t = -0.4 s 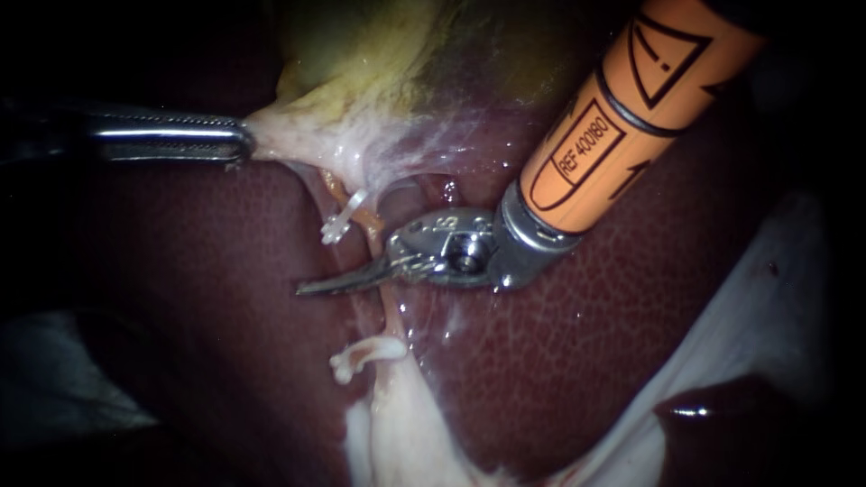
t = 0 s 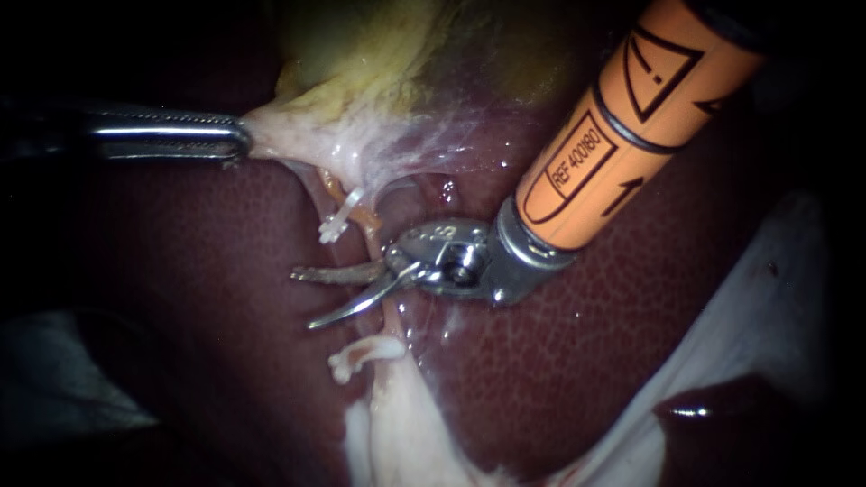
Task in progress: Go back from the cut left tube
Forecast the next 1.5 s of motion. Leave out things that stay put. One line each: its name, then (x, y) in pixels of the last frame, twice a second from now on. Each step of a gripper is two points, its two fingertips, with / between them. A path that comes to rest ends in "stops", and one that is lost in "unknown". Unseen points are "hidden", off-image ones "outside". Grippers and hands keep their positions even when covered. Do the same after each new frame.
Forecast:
right gripper: (291, 275)/(307, 326) (336, 285)/(350, 342) (501, 235)/(505, 314) (540, 236)/(546, 317)

